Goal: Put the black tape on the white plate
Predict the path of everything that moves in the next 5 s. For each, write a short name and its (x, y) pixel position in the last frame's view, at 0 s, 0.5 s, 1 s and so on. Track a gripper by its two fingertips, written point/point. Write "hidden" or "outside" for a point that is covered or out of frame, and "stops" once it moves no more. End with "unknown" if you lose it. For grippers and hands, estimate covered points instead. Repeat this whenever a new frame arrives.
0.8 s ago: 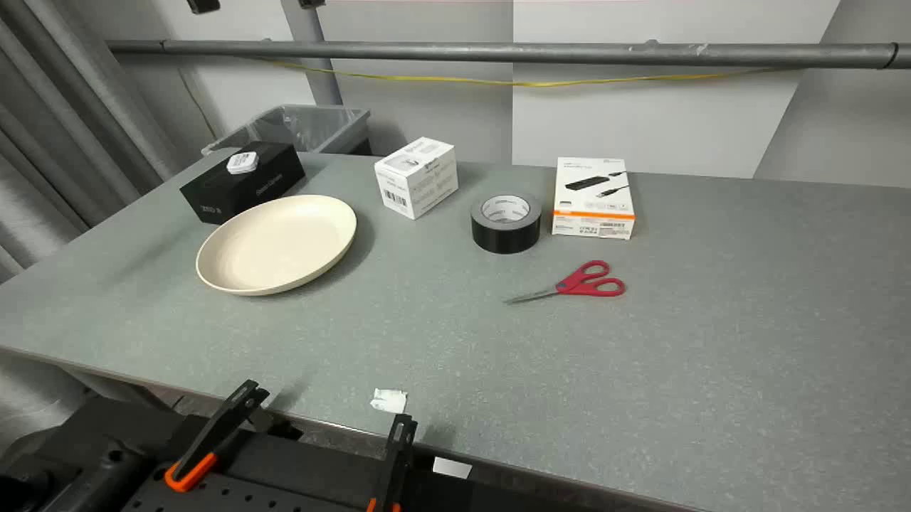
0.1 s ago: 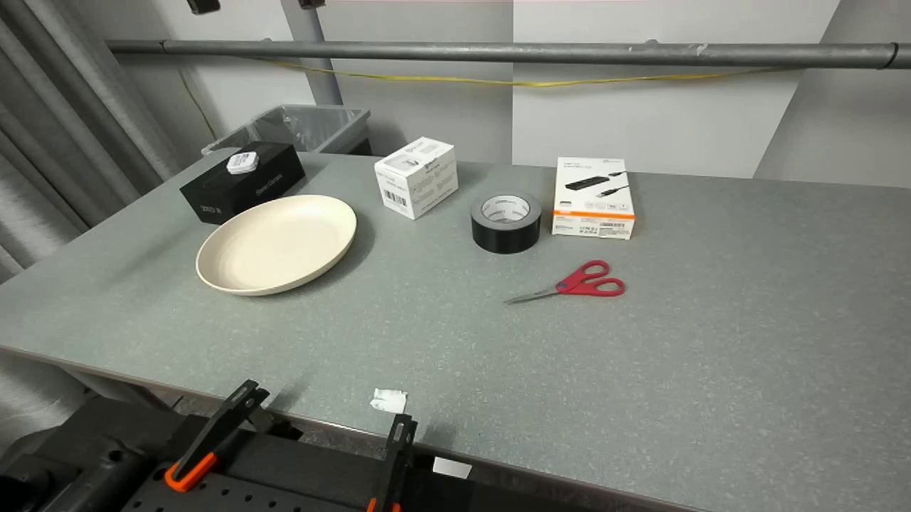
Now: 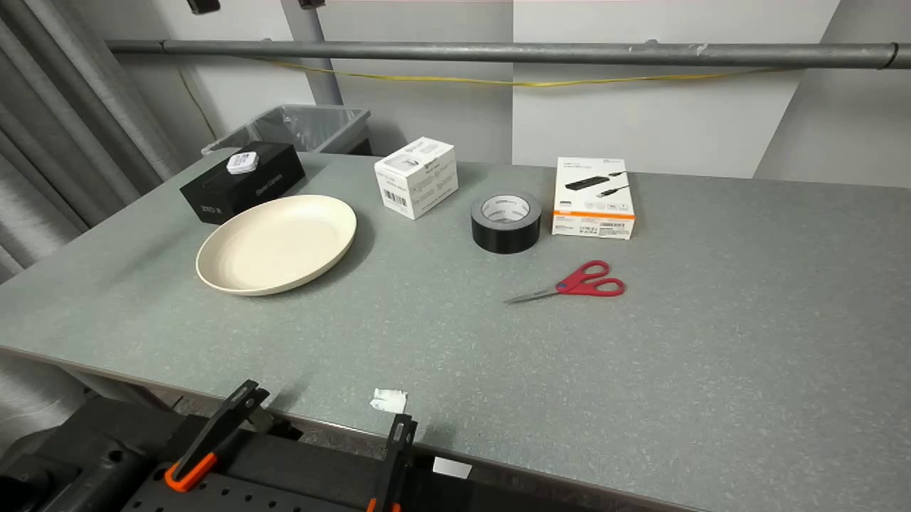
black tape roll: (505, 223) (505, 223) (505, 223) (505, 223) (505, 223) (505, 223) (505, 223) (505, 223) (501, 218) (469, 179) (352, 183)
gripper: (314, 2)/(217, 10) (378, 45)/(292, 48) (464, 123)/(394, 121) (475, 129)/(406, 128) (492, 178)/(431, 180) (501, 208)/(447, 209) (499, 214)/(448, 214) (487, 217)/(455, 218) (485, 218)/(472, 218) (449, 178)/(435, 180) (327, 185)/(311, 189)

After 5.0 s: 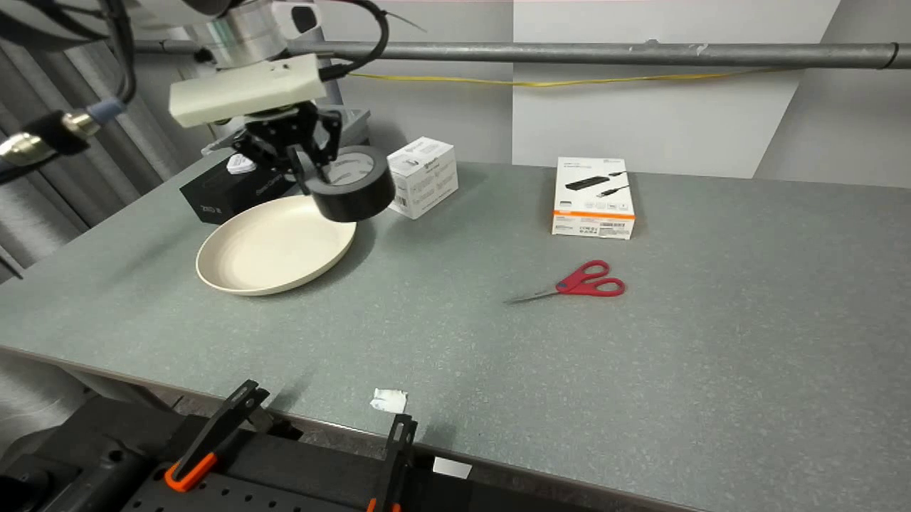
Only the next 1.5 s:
black tape roll: (352, 183) (293, 220) (288, 234) (287, 236)
gripper: (327, 185)/(311, 189) (262, 226)/(245, 232) (264, 242)/(248, 249) (265, 240)/(249, 249)

